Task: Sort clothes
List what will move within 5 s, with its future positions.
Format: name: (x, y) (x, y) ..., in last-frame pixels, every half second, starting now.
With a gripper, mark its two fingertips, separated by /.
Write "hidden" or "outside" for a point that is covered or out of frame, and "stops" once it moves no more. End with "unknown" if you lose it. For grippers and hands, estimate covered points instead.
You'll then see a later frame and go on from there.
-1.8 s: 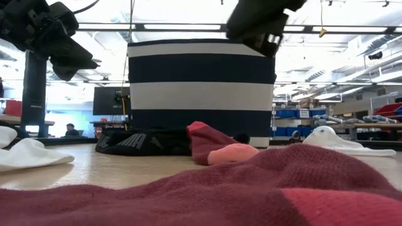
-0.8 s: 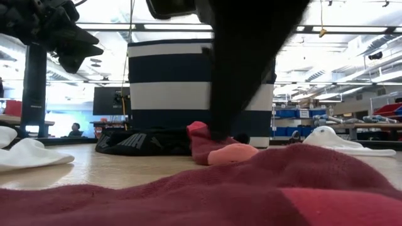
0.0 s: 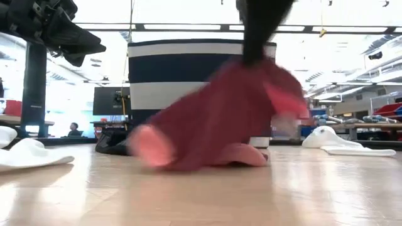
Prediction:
maroon and pink sock: (221, 116) (216, 79) hidden hidden hidden hidden hidden hidden hidden hidden hidden
maroon and pink sock: (222, 148) (222, 148) (222, 148) (222, 148) (222, 148) (213, 95) (203, 29) hidden hidden hidden hidden
robot's left gripper: (105, 50)/(99, 43) (109, 37)/(104, 30) (107, 52)/(103, 46) (105, 59)/(101, 53) (105, 59)/(102, 53) (106, 58)/(103, 52) (106, 58)/(103, 52) (103, 64)/(100, 59) (101, 69)/(98, 64) stops
robot's right gripper: (250, 73)/(250, 73) (209, 13)/(209, 13) (219, 40)/(222, 41) (232, 25)/(235, 32) (209, 68)/(214, 74) (210, 152)/(213, 153) (203, 30)/(203, 30) (217, 23)/(218, 23) (229, 14)/(233, 21) (192, 26)/(195, 34) (171, 140)/(176, 139)

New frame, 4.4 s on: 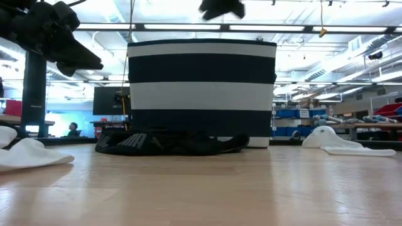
black sock with grey logo: (168, 143) (168, 143) (172, 122) (195, 59) (225, 14) (240, 36) stops
white sock: (20, 153) (20, 153) (20, 153) (20, 153) (20, 153) (20, 153) (20, 153) (20, 153) (20, 153) (19, 153) (30, 126)
robot's left gripper: (102, 67)/(99, 62) (101, 68)/(98, 63) (101, 68)/(98, 63) (102, 67)/(99, 62) (101, 68)/(98, 63) (101, 68)/(99, 62) (101, 69)/(98, 62) (76, 89)/(74, 81) (7, 108)/(8, 103) outside (47, 76)/(47, 76)
robot's right gripper: (203, 11)/(206, 19) (170, 122)/(174, 122) (173, 105)/(173, 105) outside outside (224, 35)/(228, 35) (259, 22)/(264, 25) (293, 11)/(298, 16) (321, 54)/(326, 58) (314, 52)/(318, 59) (304, 38)/(307, 47)

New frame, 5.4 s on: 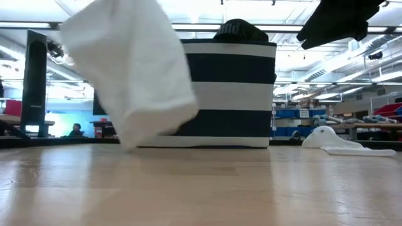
black sock with grey logo: (240, 38) (240, 38) (240, 38) (238, 45) (237, 52) stops
white sock: (132, 66) (170, 10) (201, 50) hidden hidden hidden hidden hidden hidden hidden hidden
white sock: (344, 144) (344, 144) (344, 144) (344, 144) (344, 144) (344, 144) (344, 144) (345, 143) (325, 106) (281, 36) (234, 38)
robot's left gripper: outside outside (205, 23)/(206, 23) (223, 90)/(225, 88) (224, 102)/(227, 100) (209, 27)/(210, 22) outside (135, 13)/(132, 4) (103, 77)/(102, 71) (106, 110)/(104, 104) (122, 84)/(120, 76)
robot's right gripper: (298, 40)/(302, 48) (295, 43)/(300, 50) (296, 44)/(300, 50) (296, 48)/(300, 54) (295, 54)/(300, 59) (318, 79)/(326, 82) (344, 134)/(354, 137) (353, 153)/(360, 153) (330, 90)/(330, 90) outside outside

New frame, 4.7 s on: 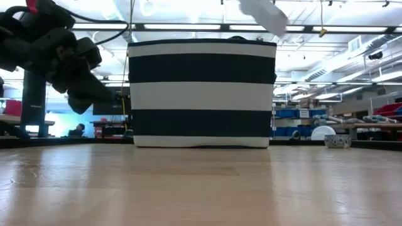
white sock: (261, 6) (219, 55) hidden hidden hidden hidden hidden hidden hidden hidden hidden
robot's left gripper: (113, 101)/(111, 95) (122, 85)/(118, 80) (116, 94)/(112, 89) (116, 72)/(112, 67) (109, 66)/(105, 61) (110, 60)/(106, 56) (107, 51)/(104, 47) (107, 52)/(103, 48) stops
robot's right gripper: outside (215, 26)/(218, 27) outside/(232, 9) outside/(284, 4) (291, 44)/(288, 55) (299, 73)/(296, 83) (309, 71)/(305, 80) (318, 54)/(313, 63) (314, 93)/(310, 94) (315, 99)/(310, 99) (315, 99)/(310, 99)

